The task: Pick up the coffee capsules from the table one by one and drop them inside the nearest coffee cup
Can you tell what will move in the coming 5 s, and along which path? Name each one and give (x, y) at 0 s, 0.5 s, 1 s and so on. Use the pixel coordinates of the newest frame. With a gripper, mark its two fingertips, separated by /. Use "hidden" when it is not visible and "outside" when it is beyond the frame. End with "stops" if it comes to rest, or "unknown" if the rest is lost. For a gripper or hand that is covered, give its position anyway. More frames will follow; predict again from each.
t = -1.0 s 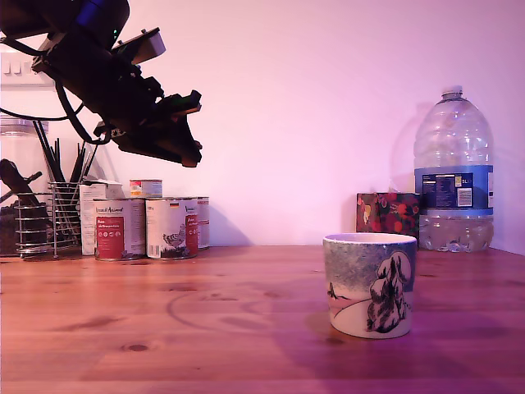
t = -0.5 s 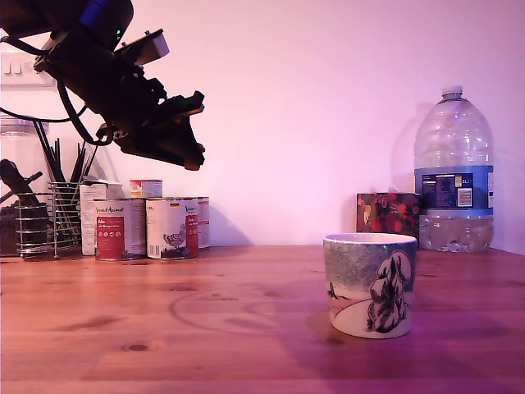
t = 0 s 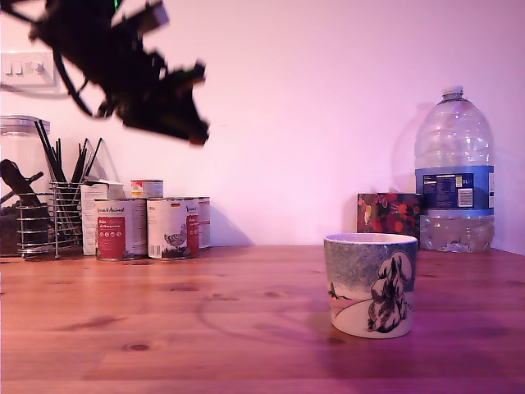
brown coffee capsule: (199, 133) (229, 117) (263, 120) (274, 143) (276, 142) (304, 144) (329, 164) (355, 184) (365, 192) hidden hidden
gripper: (194, 150)/(204, 147) (230, 136)/(241, 132) (268, 136)/(280, 132) (261, 165)/(274, 160) (276, 152)/(290, 147) (319, 166)/(334, 162) (363, 179)/(379, 177) (359, 205)/(375, 204) (351, 208)/(378, 207) (350, 202)/(392, 201) (357, 158)/(359, 158)

